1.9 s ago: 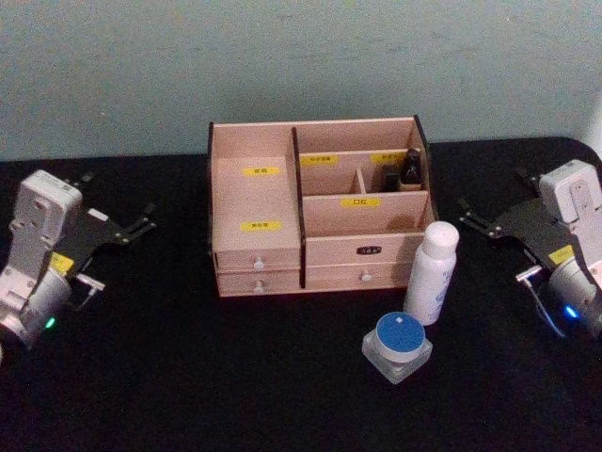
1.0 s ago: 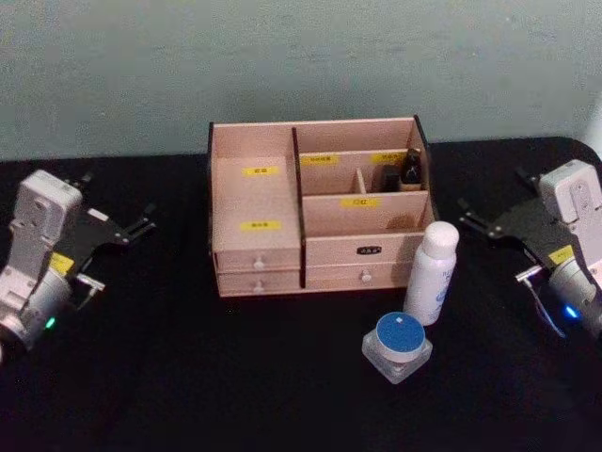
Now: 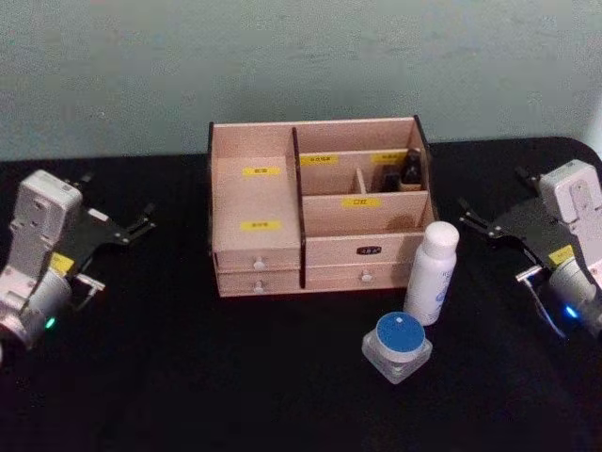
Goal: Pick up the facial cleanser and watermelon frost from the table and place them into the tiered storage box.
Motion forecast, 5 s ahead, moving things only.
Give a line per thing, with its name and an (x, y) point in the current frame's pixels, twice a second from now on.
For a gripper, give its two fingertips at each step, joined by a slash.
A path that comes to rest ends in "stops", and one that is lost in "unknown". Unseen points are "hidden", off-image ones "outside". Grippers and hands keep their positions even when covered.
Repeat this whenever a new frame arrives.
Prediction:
robot's right gripper: (464, 202)/(518, 172) (464, 202)/(518, 172) (465, 201)/(520, 171) (481, 214)/(537, 186) (477, 276)/(529, 245) (446, 297)/(493, 263) (421, 271)/(467, 239) (411, 265)/(457, 234) (410, 269)/(456, 238) stops

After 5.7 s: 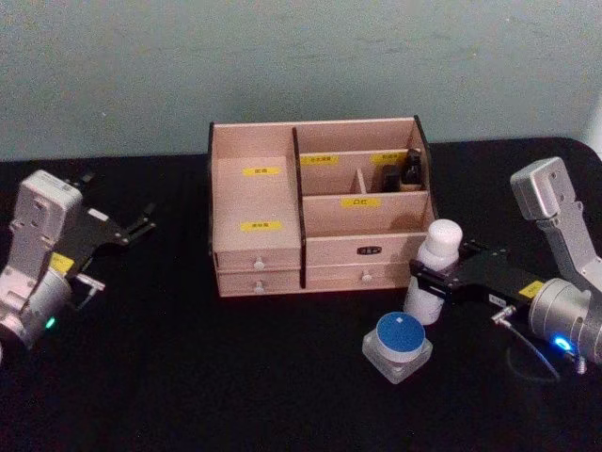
white spray bottle: (433, 272) (433, 272) (434, 271) (439, 234) (422, 182) (394, 153) (368, 137) (360, 139) (353, 141) (346, 147) (341, 158)
robot's right gripper: (415, 265)/(448, 244) (417, 263)/(445, 245) (417, 263)/(445, 244) (422, 230)/(451, 210) (408, 171)/(438, 150) (374, 140)/(403, 121) (348, 126)/(375, 108) (335, 123)/(363, 105) (333, 131)/(360, 112) (329, 139)/(356, 121) (325, 152)/(351, 134)

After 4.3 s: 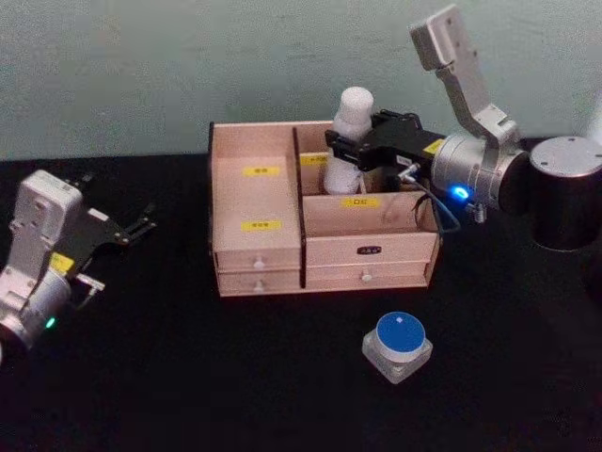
white spray bottle: (348, 142) (343, 154) (340, 162) stops
robot's right gripper: (331, 135)/(358, 117) (327, 148)/(353, 130) (323, 157)/(349, 139) (323, 160)/(349, 142) (317, 165)/(357, 137) (316, 166)/(358, 136) (332, 168)/(375, 136) (365, 215)/(404, 173) (388, 308)/(419, 255) (391, 345)/(421, 294) (389, 350)/(419, 300)

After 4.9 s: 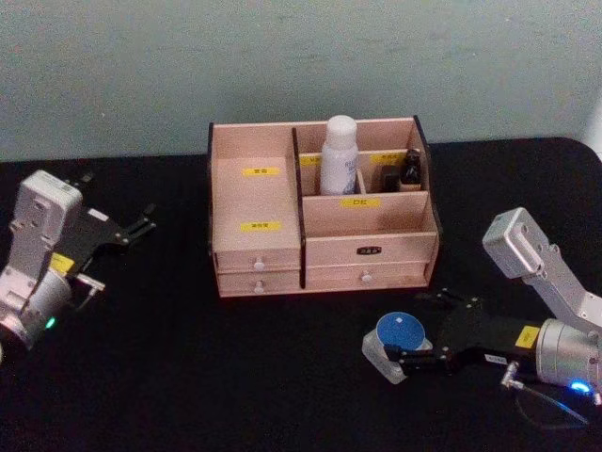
clear jar with blue lid: (397, 347) (397, 347) (397, 347) (397, 347) (397, 347) (397, 347) (397, 347) (397, 347) (387, 320) (363, 255) (336, 209)
robot's right gripper: (389, 349)/(419, 299) (388, 353)/(418, 303) (386, 356)/(416, 307) (385, 358)/(415, 310) (385, 359)/(415, 310) (386, 356)/(413, 312) (388, 352)/(410, 316) (388, 352)/(410, 316) (388, 335)/(411, 300) (369, 259)/(394, 224) (320, 199)/(347, 166)

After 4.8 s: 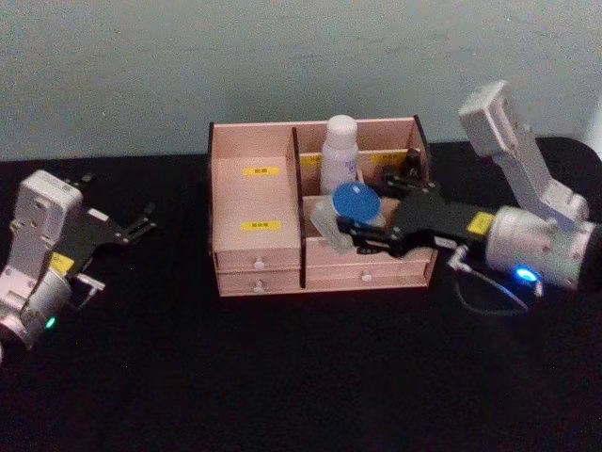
clear jar with blue lid: (349, 217) (315, 197) (282, 177) (261, 170) (261, 182) stops
robot's right gripper: (341, 219)/(368, 186) (287, 180)/(313, 149) (254, 163)/(280, 134) (249, 170)/(275, 142) (248, 185)/(272, 157) (247, 185)/(273, 156) (244, 189)/(278, 151) (244, 181)/(279, 143) (265, 195)/(298, 149) (357, 212)/(401, 171) (467, 193)/(527, 171)

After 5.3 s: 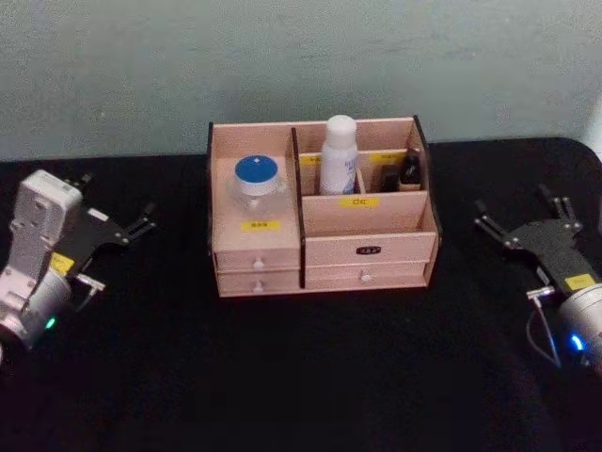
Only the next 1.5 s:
robot's right gripper: (480, 205)/(541, 189) (465, 225)/(522, 212) stops

